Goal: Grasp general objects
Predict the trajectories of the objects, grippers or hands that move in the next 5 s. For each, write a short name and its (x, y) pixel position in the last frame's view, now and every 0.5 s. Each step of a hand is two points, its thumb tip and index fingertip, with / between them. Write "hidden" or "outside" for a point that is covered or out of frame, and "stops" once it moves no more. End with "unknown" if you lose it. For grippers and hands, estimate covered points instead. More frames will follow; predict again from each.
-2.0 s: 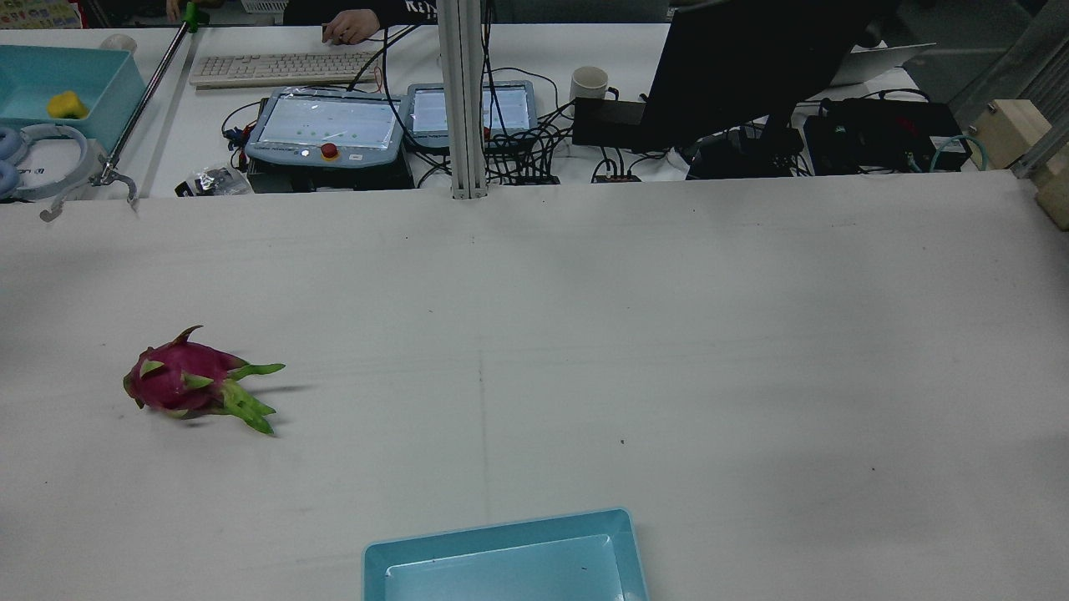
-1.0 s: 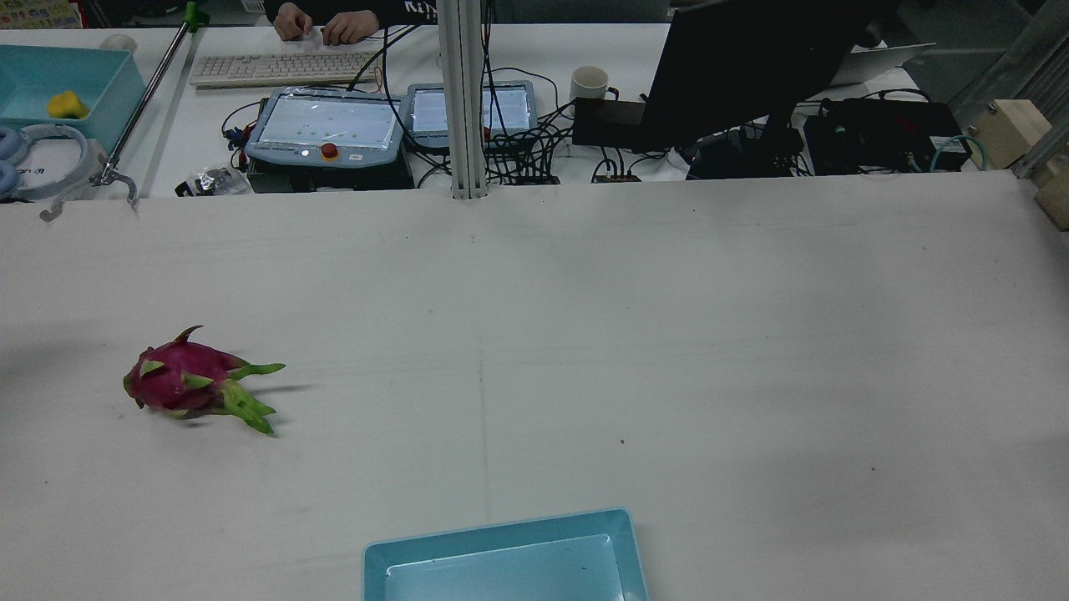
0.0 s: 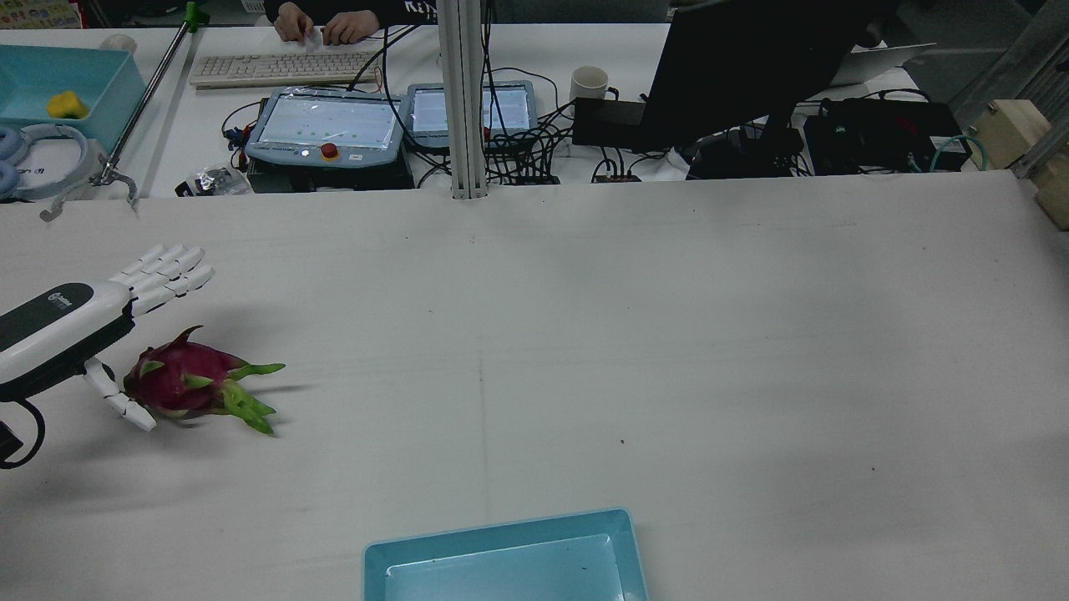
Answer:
white five-fingered robot hand: (152, 426)/(212, 272) (146, 431)/(213, 286) (141, 436)/(215, 301) (137, 441)/(213, 314) (136, 447)/(205, 326) (141, 424)/(189, 344) (155, 407)/(203, 323) (161, 432)/(235, 306) (160, 443)/(249, 311) (170, 458)/(263, 327) (181, 452)/(256, 361)

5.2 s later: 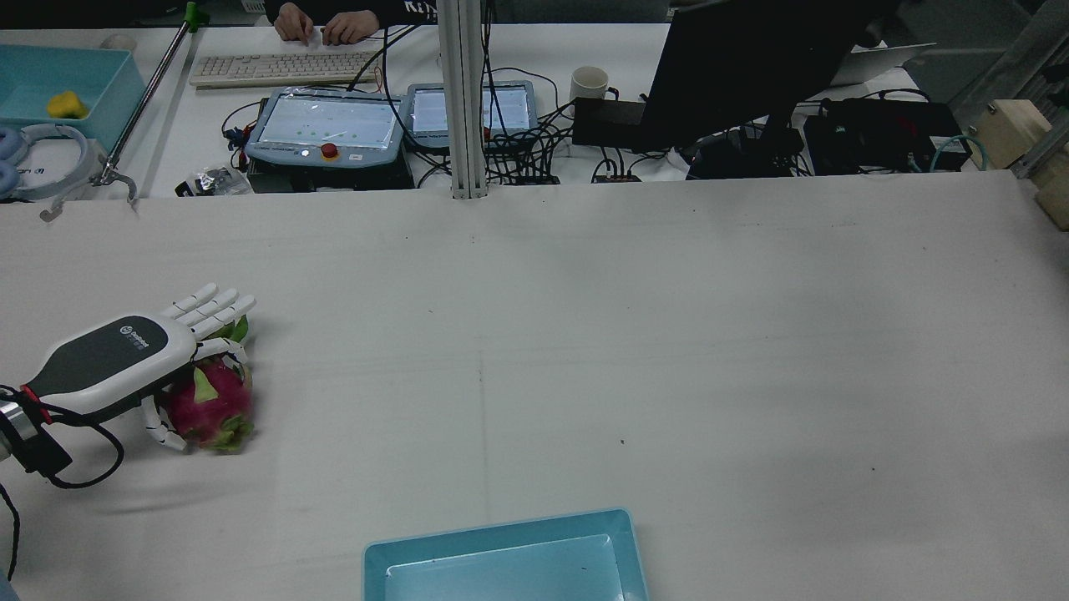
pink dragon fruit: (210, 391) (207, 383) (212, 379) (235, 379) (256, 377) (263, 409) (272, 484) (366, 538) (456, 572) (495, 581) (535, 590)
white five-fingered robot hand: (184, 446)/(249, 376) (184, 433)/(239, 363) (196, 431)/(248, 362) (213, 433)/(272, 357) (224, 432)/(298, 349) (216, 466)/(313, 380) (199, 538)/(336, 469) (276, 579)/(430, 536) (351, 595)/(515, 558) (376, 579)/(546, 508) (401, 562)/(577, 457)

